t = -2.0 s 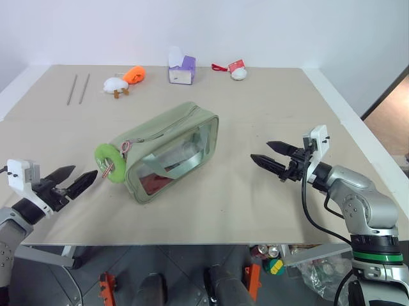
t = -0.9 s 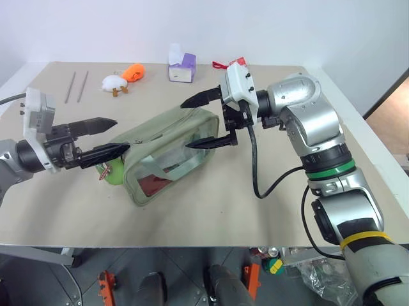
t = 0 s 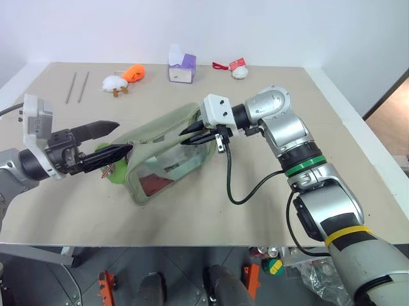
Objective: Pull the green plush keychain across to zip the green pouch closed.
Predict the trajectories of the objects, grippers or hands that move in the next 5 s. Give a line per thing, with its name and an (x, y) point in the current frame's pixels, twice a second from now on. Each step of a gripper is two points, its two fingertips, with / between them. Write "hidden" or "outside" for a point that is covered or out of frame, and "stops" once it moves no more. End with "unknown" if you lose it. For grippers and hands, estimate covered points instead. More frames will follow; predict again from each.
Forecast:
green pouch with clear window: (165, 152) (171, 148) (187, 154) (200, 161) (200, 160) stops
green plush ring keychain: (111, 163) (116, 151) (129, 142) (142, 136) stops
left gripper: (120, 124)/(133, 146) (121, 126)/(135, 147) (127, 124)/(140, 145) (134, 124)/(146, 144) (131, 123)/(143, 142) (128, 121)/(140, 139) (123, 120)/(134, 136) (132, 125)/(141, 144) (140, 131)/(148, 153) (144, 127)/(150, 150) (142, 129)/(147, 145)
right gripper: (179, 135)/(180, 143) (192, 129)/(189, 136) (203, 139)/(200, 146) (213, 148)/(209, 154) (228, 137)/(224, 147) (244, 125)/(238, 141) (276, 133)/(268, 152) (265, 140)/(257, 159) (255, 148)/(246, 166) (242, 162)/(238, 168) (242, 162)/(238, 167)

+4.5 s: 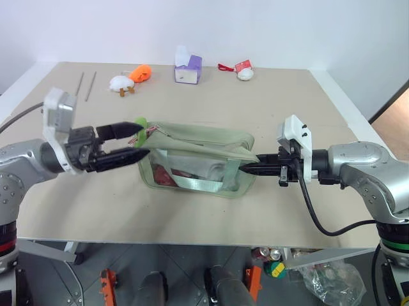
green plush ring keychain: (141, 134) (141, 133) (142, 133) (143, 126) (153, 106) (185, 128) (183, 127) (182, 127) (183, 128) (186, 126) (187, 125)
left gripper: (144, 127)/(150, 150) (142, 129)/(147, 145) (141, 131)/(144, 140) (141, 122)/(143, 126) (149, 97)/(152, 102) (183, 108)/(189, 119) (144, 95)/(154, 110) (143, 141)/(153, 157) (153, 149)/(155, 152) (156, 148)/(158, 150) (158, 147)/(160, 150)
right gripper: (242, 162)/(238, 168) (242, 162)/(238, 167) (241, 162)/(238, 166) (241, 163)/(238, 166) (241, 162)/(238, 166) (240, 161)/(238, 164) (240, 161)/(237, 164) (239, 162)/(236, 165) (241, 163)/(238, 166) (268, 147)/(259, 167) (245, 69)/(228, 80)

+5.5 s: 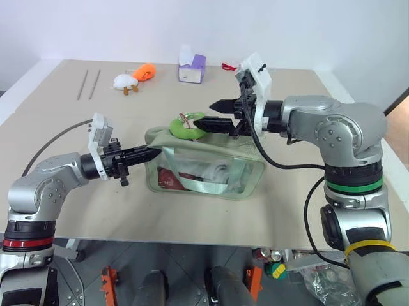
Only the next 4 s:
green pouch with clear window: (204, 163) (204, 163) (206, 163) (210, 161) (214, 161) (210, 165) stops
green plush ring keychain: (189, 126) (189, 126) (214, 112) (288, 126) (291, 155) hidden hidden (267, 179) (267, 179)
left gripper: (160, 149)/(162, 151) (160, 149)/(162, 151) (162, 148)/(164, 150) (164, 150)/(166, 153) (167, 152)/(169, 155) (165, 153)/(167, 156) (160, 153)/(163, 157) (141, 145)/(147, 154) (119, 141)/(128, 150)
right gripper: (209, 106)/(193, 122) (200, 119)/(196, 123) (226, 106)/(222, 110) (295, 121)/(292, 125) (283, 154)/(282, 159) (271, 168)/(270, 173) (269, 170)/(267, 178) (292, 157)/(282, 177) (310, 150)/(296, 174)

